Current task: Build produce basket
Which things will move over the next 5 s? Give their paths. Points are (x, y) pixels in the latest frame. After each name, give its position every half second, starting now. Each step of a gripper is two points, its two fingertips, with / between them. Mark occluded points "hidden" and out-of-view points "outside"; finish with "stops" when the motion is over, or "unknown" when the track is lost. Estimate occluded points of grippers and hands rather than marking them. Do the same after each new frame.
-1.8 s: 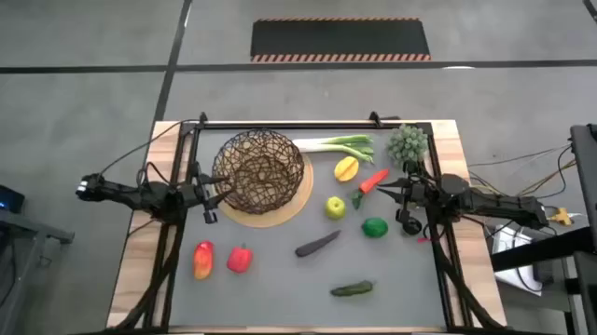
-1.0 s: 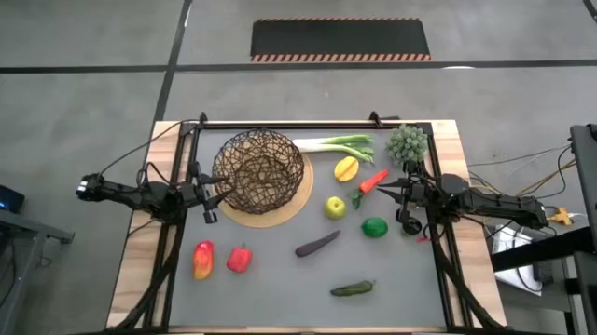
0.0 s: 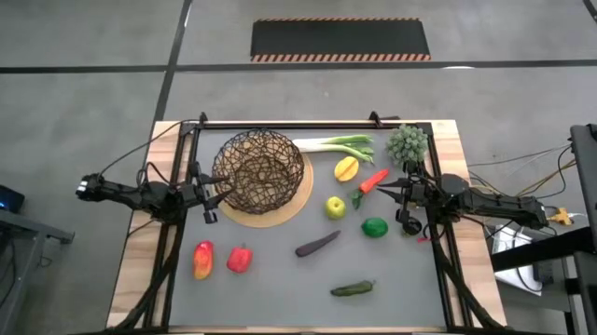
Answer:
robot's left gripper: (233, 182)/(236, 192) (233, 182)/(235, 191) (229, 180)/(230, 189) (230, 183)/(227, 186) (240, 182)/(240, 183) (254, 206)/(254, 206) (205, 258)/(205, 258) (202, 256)/(208, 258) (192, 259)/(212, 265) (194, 257)/(212, 262) (197, 258)/(209, 262)

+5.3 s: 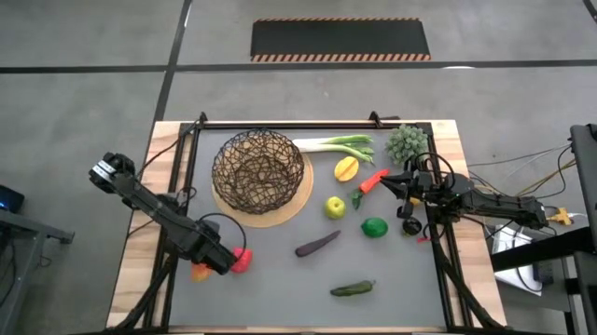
red-orange mango: (202, 263) hidden hidden (266, 171) (265, 169) (262, 161) stops
robot's left gripper: (195, 258)/(207, 263) (234, 250)/(241, 262) (261, 194)/(264, 208) (268, 167)/(267, 179) (265, 158)/(262, 169) (259, 151)/(257, 162) (258, 151)/(256, 162) (259, 148)/(257, 163) (268, 151)/(268, 167) (298, 205)/(296, 226) (277, 235)/(271, 257)

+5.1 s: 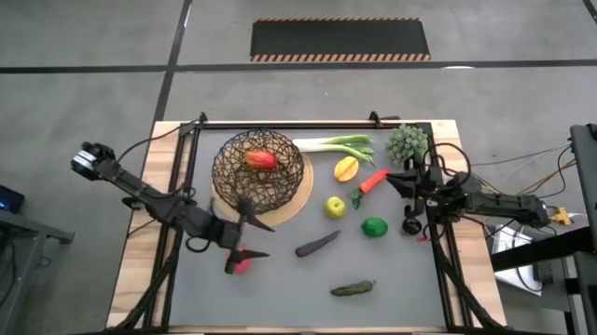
green apple: (335, 207) (335, 207) (335, 207) (335, 207) (335, 207) (335, 207) hidden hidden hidden (334, 206) (319, 197)
robot's left gripper: (273, 231)/(269, 252) (253, 200)/(254, 222) (246, 195)/(248, 216) (241, 191)/(244, 213) (241, 192)/(244, 213) (242, 192)/(244, 213) (243, 193)/(245, 214) (243, 193)/(245, 214) (243, 193)/(246, 214) (243, 193)/(246, 214) (240, 189)/(243, 210)
robot's right gripper: (380, 180)/(380, 179) (385, 171)/(385, 170) (364, 165)/(364, 164) (331, 190)/(331, 189) (317, 210)/(317, 209) (326, 202)/(326, 199) (330, 214)/(334, 195) (335, 218)/(339, 197) (332, 218)/(336, 199) (332, 215)/(335, 201) (323, 206)/(327, 192)

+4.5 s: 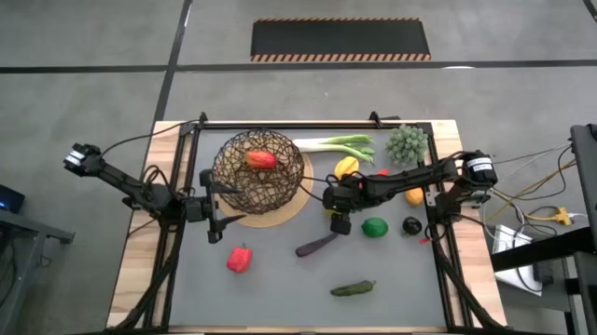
green apple: (334, 206) (319, 197) (304, 189) (291, 181) (278, 174) (276, 171) stops
robot's right gripper: (332, 215)/(335, 201) (323, 206)/(327, 192) (303, 196)/(308, 180) (290, 190)/(295, 174) (280, 181)/(284, 165) (277, 174)/(281, 159) (278, 173)/(282, 159) (277, 175)/(281, 161) (278, 176)/(281, 163) (278, 178)/(281, 161) (279, 177)/(283, 158)

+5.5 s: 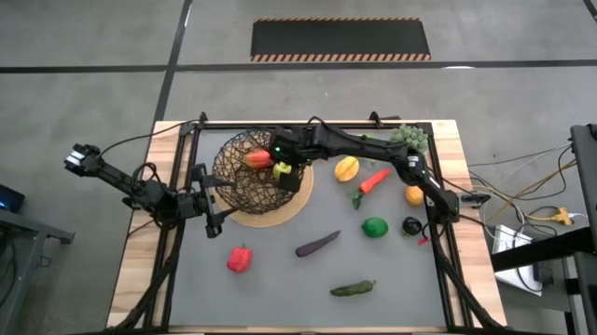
green and white leek bunch: (335, 146) (335, 146) (335, 146) (335, 146) (335, 146) (335, 146) (335, 146) (335, 146) (335, 147) (335, 143) (336, 132)
robot's right gripper: (285, 175)/(290, 154) (299, 168)/(307, 148) (316, 162)/(327, 141) (326, 159)/(330, 135) (323, 155)/(323, 134) (327, 148)/(328, 130) (330, 151)/(332, 133) (331, 153)/(334, 137) (334, 150)/(334, 143) (334, 147)/(334, 144) (338, 130)/(338, 127)

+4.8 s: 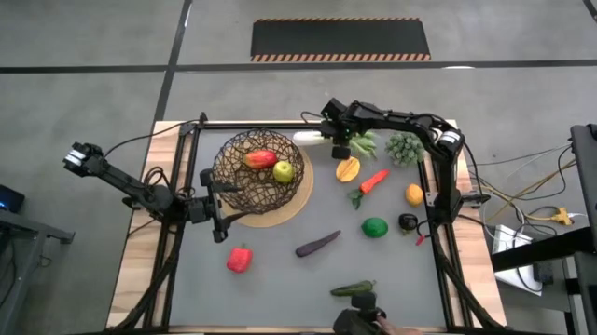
green and white leek bunch: (336, 140) (335, 123) (323, 123) (293, 118) (273, 116) (275, 121) (278, 123) (280, 124) (282, 125) (283, 126) (282, 133)
robot's right gripper: (336, 138)/(337, 135) (335, 122)/(335, 118) (328, 130)/(325, 129) (293, 122)/(291, 122) (272, 118)/(270, 118) (277, 126)/(274, 126) (284, 129)/(280, 129) (285, 131)/(278, 129) stops

